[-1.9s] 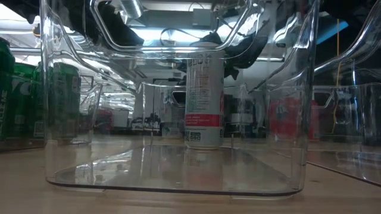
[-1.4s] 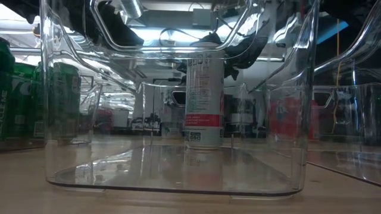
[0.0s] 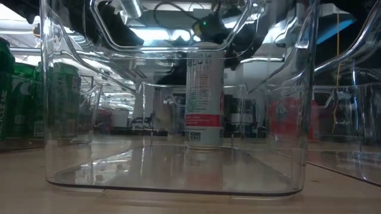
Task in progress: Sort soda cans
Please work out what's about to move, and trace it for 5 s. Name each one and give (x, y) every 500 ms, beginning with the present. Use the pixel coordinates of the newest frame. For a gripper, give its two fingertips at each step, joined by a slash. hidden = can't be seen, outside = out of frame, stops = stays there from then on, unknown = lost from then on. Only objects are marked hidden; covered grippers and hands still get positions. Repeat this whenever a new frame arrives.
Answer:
white Celsius can with palm tree: (170, 105) (173, 55) (186, 10) (177, 22) (168, 34) (161, 55) (157, 74) (158, 81) (158, 83) (161, 90) (166, 95)
robot's right gripper: (152, 81)/(154, 75) (164, 25)/(162, 22) outside outside outside (151, 8)/(137, 8) (147, 45)/(134, 42) (147, 51)/(136, 46) (149, 54)/(137, 48) (151, 58)/(138, 51) (156, 45)/(140, 36)

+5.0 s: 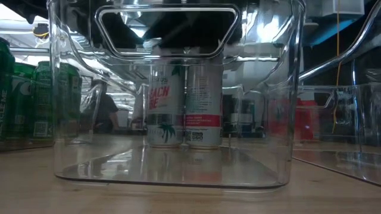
robot's right gripper: (156, 45)/(140, 36) outside (184, 33)/(174, 10) (200, 61)/(193, 45) (198, 78)/(193, 65) (191, 79)/(185, 70) (192, 88)/(185, 82) (193, 98)/(185, 91) (193, 105)/(185, 99) (192, 106)/(184, 100) (190, 110)/(183, 104)

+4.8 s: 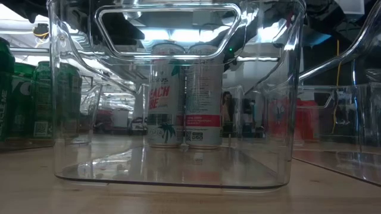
bright blue Red Bull can: hidden hidden hidden hidden (198, 52) (197, 21) hidden hidden (167, 69) (167, 81) (162, 90)
robot's right gripper: (190, 107)/(182, 101) (191, 111)/(185, 107) (192, 108)/(186, 105) (191, 85)/(183, 82) (193, 49)/(182, 46) outside outside outside (180, 41)/(149, 29) (176, 74)/(149, 62) (168, 83)/(137, 66)

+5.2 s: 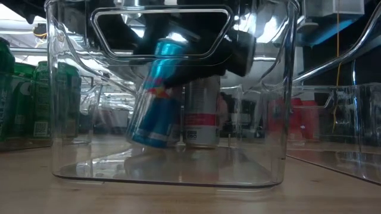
bright blue Red Bull can: (159, 93) (154, 95) (149, 96) stops
robot's right gripper: (161, 79)/(130, 59) (149, 72)/(123, 50) (148, 51)/(122, 30) (149, 32)/(125, 12) outside outside (180, 20)/outside (179, 50)/(177, 34) (169, 68)/(170, 57) (176, 86)/(174, 75) (175, 91)/(173, 82)

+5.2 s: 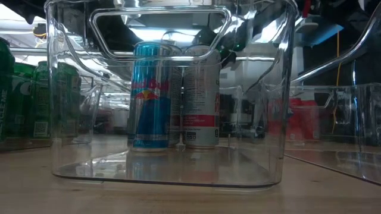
silver and pale blue can: hidden hidden hidden hidden hidden hidden hidden (181, 51) (196, 25) hidden hidden
robot's right gripper: (175, 95)/(173, 85) (173, 105)/(171, 94) (170, 107)/(167, 97) (169, 108)/(166, 98) (166, 105)/(164, 97) (165, 103)/(162, 96) (162, 80)/(158, 72) (175, 39)/(168, 32) outside outside outside

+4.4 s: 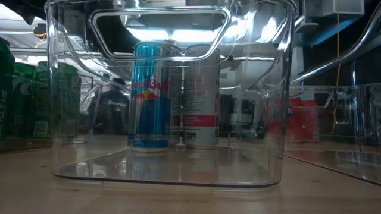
clear plastic bin: (170, 93) (170, 93) (170, 93) (170, 93) (164, 92) (160, 92) stops
silver and pale blue can: hidden hidden hidden (196, 76) (191, 93) (187, 99) stops
robot's right gripper: outside outside outside (197, 44)/(170, 37) (195, 61)/(166, 49) (200, 39)/(166, 30) (220, 22)/(190, 16) (258, 28)/(237, 22) (283, 44)/(265, 41) (281, 53)/(262, 52) (300, 83)/(279, 84)

